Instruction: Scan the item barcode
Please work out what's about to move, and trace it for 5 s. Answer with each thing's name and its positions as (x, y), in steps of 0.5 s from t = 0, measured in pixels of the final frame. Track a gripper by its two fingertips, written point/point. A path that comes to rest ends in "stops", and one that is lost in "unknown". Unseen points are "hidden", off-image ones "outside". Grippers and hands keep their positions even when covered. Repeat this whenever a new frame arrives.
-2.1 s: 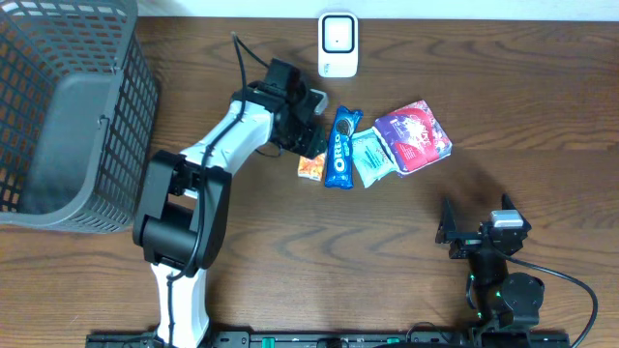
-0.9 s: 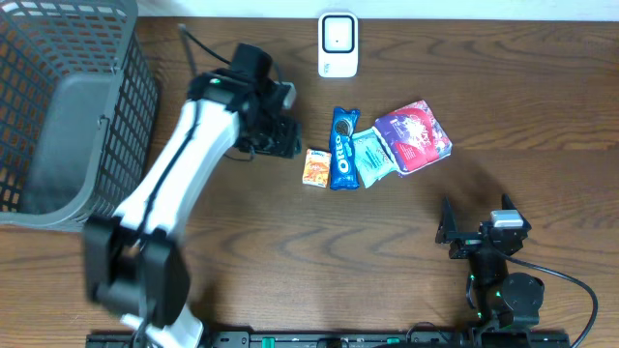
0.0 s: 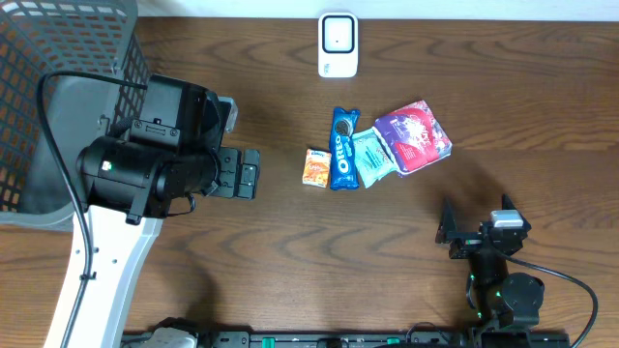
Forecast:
purple and red package: (413, 137) (413, 137) (413, 137) (413, 137) (413, 137) (413, 137) (413, 137) (413, 137) (411, 138) (427, 142) (465, 146)
right gripper: (446, 199)/(506, 194) (408, 218)/(441, 198) (442, 219)/(472, 185) (445, 191)/(441, 150) (441, 148)/(433, 117) (440, 132)/(434, 108) (439, 123)/(435, 105) (429, 125)/(425, 113) (419, 132)/(416, 125) (432, 136)/(431, 131) (451, 145)/(452, 138)

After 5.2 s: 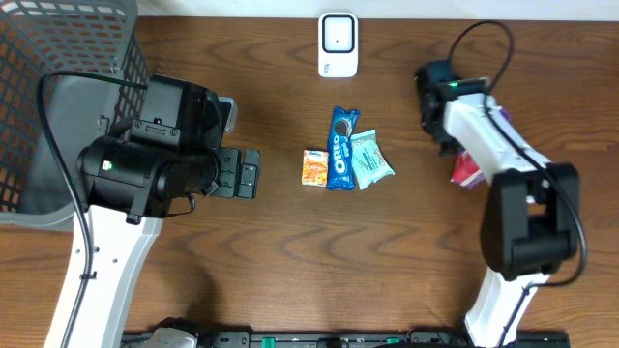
purple and red package: (481, 148) (439, 152) (437, 157) (428, 150) (420, 144) (417, 143) (421, 144) (432, 144) (442, 142) (448, 141) (450, 140)
right gripper: (458, 148)/(460, 141) (398, 157)/(402, 143) (420, 128)/(421, 108) (435, 136)/(436, 121) (450, 143)/(451, 134) (428, 130)/(429, 121) (405, 131)/(406, 121) (402, 145)/(403, 131) (396, 142)/(396, 131) (369, 159)/(368, 151) (373, 159)/(373, 154)

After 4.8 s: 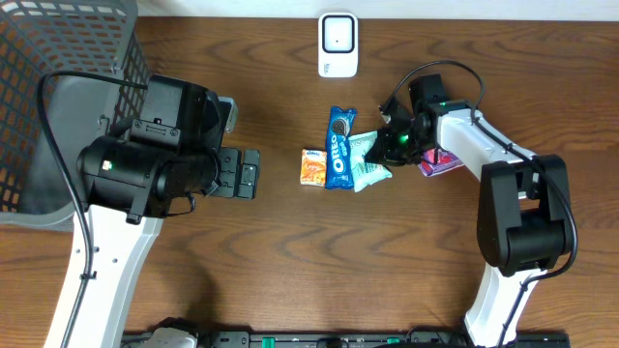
mint green wipes packet: (367, 161) (392, 157) (410, 153) (410, 155) (399, 157) (393, 160) (393, 160) (394, 160) (383, 164) stops
right gripper: (368, 160)/(367, 156) (381, 157)/(382, 151) (388, 161)/(392, 155) (394, 154)/(394, 147) (395, 153)/(393, 144) (387, 159)/(385, 149) (378, 168)/(377, 157) (380, 166)/(379, 156) (368, 141)/(367, 129) (372, 150)/(375, 139) (378, 142)/(385, 123)

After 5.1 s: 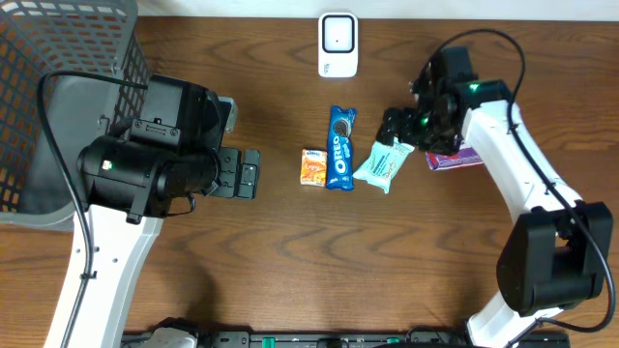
mint green wipes packet: (383, 164) (381, 162) (380, 161) (379, 161) (378, 160) hidden hidden (399, 160) stops
right gripper: (379, 141)/(386, 121) (380, 163)/(373, 147) (388, 163)/(381, 153) (385, 161)/(378, 153) (381, 163)/(378, 159) (399, 165)/(399, 159) (398, 170)/(402, 162) (378, 160)/(380, 150) (379, 145)/(379, 133) (389, 144)/(389, 132) (399, 144)/(400, 131)

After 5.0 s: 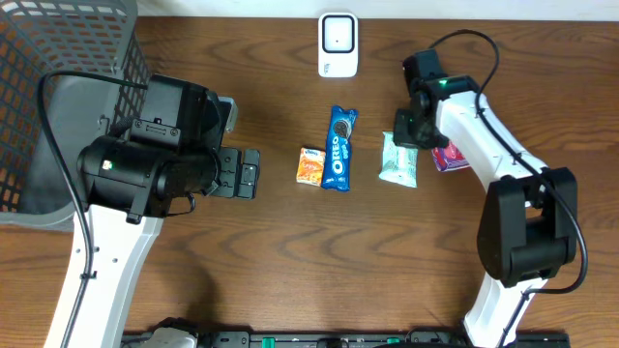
blue Oreo pack: (339, 149) (339, 149) (339, 149) (339, 149) (339, 149) (339, 149) (339, 149) (339, 149) (339, 149) (337, 147) (364, 145)
mint green wipes packet: (399, 159) (399, 159) (390, 142) (389, 143) (389, 143) (403, 146) (414, 148) stops
right gripper: (399, 144)/(400, 130) (396, 159)/(396, 145) (388, 141)/(389, 131) (394, 145)/(395, 130) (389, 132)/(391, 117) (393, 140)/(394, 126) (392, 146)/(392, 133) (368, 146)/(369, 131) (343, 147)/(347, 128) (336, 149)/(339, 136) (360, 148)/(362, 140)

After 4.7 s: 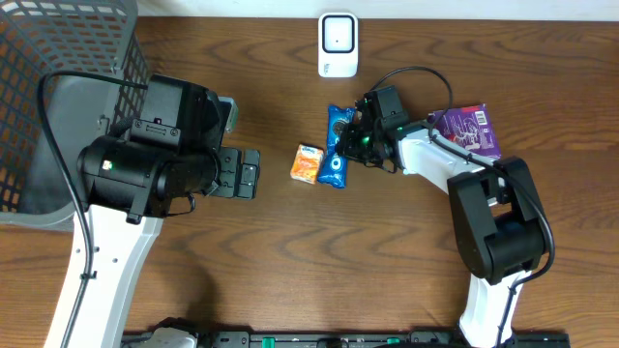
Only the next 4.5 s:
blue Oreo pack: (337, 146) (383, 145) (366, 126) (357, 143) (350, 157) (350, 157) (347, 158) (345, 158) (344, 158) (374, 154)
right gripper: (338, 151)/(339, 142) (375, 147)/(377, 139) (358, 153)/(363, 146) (334, 156)/(340, 146) (322, 156)/(327, 143) (346, 143)/(344, 129) (339, 146)/(337, 131) (333, 149)/(330, 134) (332, 158)/(329, 145) (362, 154)/(359, 144)

